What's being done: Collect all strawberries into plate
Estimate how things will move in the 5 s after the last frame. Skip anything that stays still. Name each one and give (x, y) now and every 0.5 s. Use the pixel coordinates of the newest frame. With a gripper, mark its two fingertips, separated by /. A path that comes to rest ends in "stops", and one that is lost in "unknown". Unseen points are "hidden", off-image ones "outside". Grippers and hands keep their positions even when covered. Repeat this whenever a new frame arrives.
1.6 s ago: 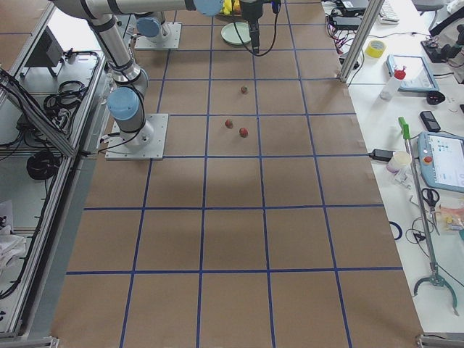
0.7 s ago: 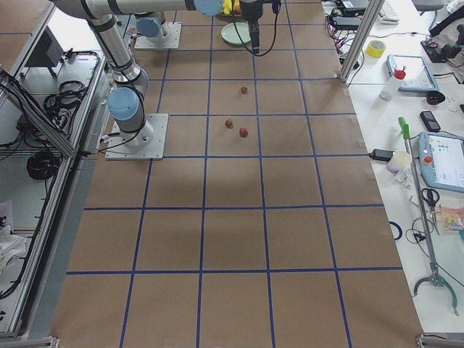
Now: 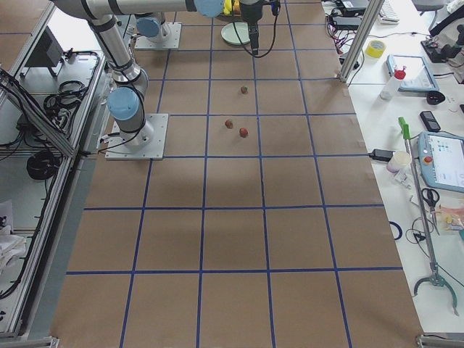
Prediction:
red strawberry: (244, 90) (244, 90) (244, 90) (244, 90) (244, 89) (244, 86) (244, 82) (244, 77) (243, 71) stops
robot's right gripper: (254, 40)/(256, 55) (252, 44)/(254, 58) (263, 50)/(264, 64) (258, 67)/(257, 80) (249, 80)/(246, 92) (247, 84)/(244, 94) (245, 85)/(244, 89) (243, 62)/(242, 67) (238, 60)/(237, 64) (244, 51)/(242, 64) (253, 67)/(252, 81)

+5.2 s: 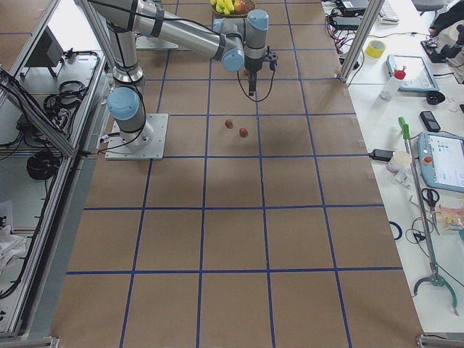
red strawberry: (229, 124) (229, 124) (229, 124) (229, 124) (232, 99) (235, 74) (233, 66) (232, 60) (234, 63) (236, 66) hidden
robot's right gripper: (251, 83)/(251, 95) (237, 109)/(236, 122) (230, 115)/(228, 128) (228, 121)/(227, 127) (233, 108)/(232, 112) (237, 73)/(235, 77) (233, 61)/(231, 65) (234, 58)/(232, 62) (236, 60)/(234, 64) (237, 61)/(233, 68) (239, 56)/(234, 67)

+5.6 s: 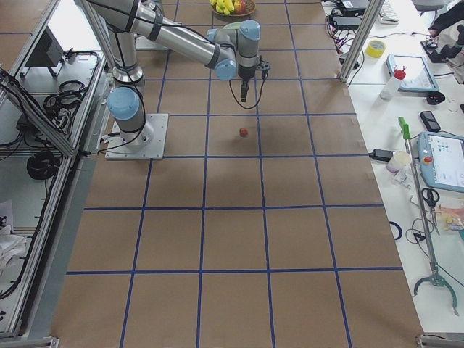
red strawberry: (244, 133) (244, 133) (244, 133) (244, 133) (244, 121) (244, 92) (244, 64) (242, 58) (239, 62) stops
robot's right gripper: (246, 89)/(243, 102) (245, 115)/(243, 130) (244, 123)/(242, 137) (244, 129)/(243, 138) (245, 127)/(245, 132) (253, 87)/(252, 92) (246, 58)/(245, 63) (244, 52)/(243, 56) (241, 59)/(239, 63) (238, 57)/(236, 67) (237, 50)/(235, 60)

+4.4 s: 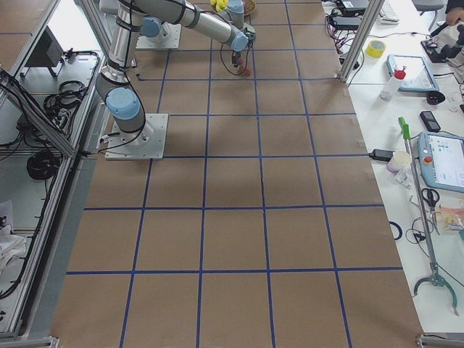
red strawberry: (236, 65) (237, 63) (238, 62) (239, 61) (239, 61) (239, 61) (239, 61) (239, 61) (239, 60) (244, 50) (246, 41)
robot's left gripper: outside outside outside outside (242, 8)/(244, 17) (244, 30)/(245, 38) (241, 44)/(242, 52) (242, 53)/(241, 61) (240, 59)/(239, 65) (243, 58)/(242, 61) (251, 31)/(250, 35)
robot's right gripper: (239, 59)/(236, 67) (236, 50)/(235, 61) (242, 50)/(242, 61) (255, 51)/(254, 64) (258, 38)/(258, 52) (258, 41)/(260, 55) (257, 41)/(260, 55) (259, 40)/(262, 54) (261, 39)/(264, 54) (260, 41)/(263, 55) (259, 44)/(262, 58)

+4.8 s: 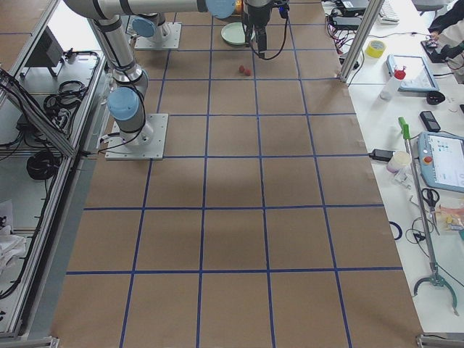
red strawberry: (241, 69) (241, 69) (241, 69) (241, 69) (241, 69) (241, 69) (241, 69) (241, 69) (241, 69) (242, 66) (243, 51)
red strawberry: (247, 43) (244, 37) (241, 31) (240, 28) (241, 28) (242, 28) (242, 28) hidden hidden hidden hidden
robot's left gripper: (250, 42)/(249, 45) (247, 23)/(246, 27) (242, 24)/(242, 28) (244, 19)/(243, 28) (251, 23)/(250, 33) (252, 40)/(250, 49) (249, 54)/(246, 62) (246, 63)/(242, 71) (244, 67)/(242, 73) (245, 67)/(243, 70) (246, 47)/(245, 50)

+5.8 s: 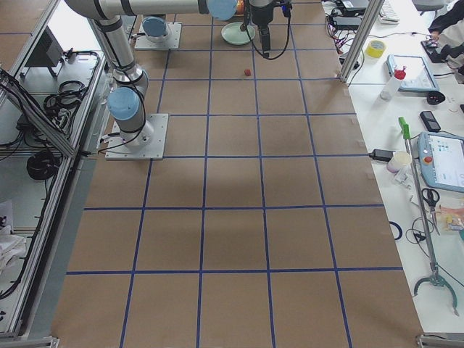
red strawberry: (247, 72) (247, 72) (247, 72) (247, 72) (247, 72) (247, 72) (248, 72) (248, 71) (248, 61) (247, 46) (247, 32)
red strawberry: (244, 28) (238, 29) (232, 30) stops
robot's left gripper: (245, 26)/(245, 30) (241, 26)/(241, 30) (246, 21)/(245, 30) (252, 35)/(252, 43) (255, 51)/(256, 57) (255, 64)/(254, 71) (251, 70)/(250, 75) (249, 72)/(248, 75) (252, 67)/(252, 69) (253, 45)/(253, 48) (246, 31)/(246, 34)

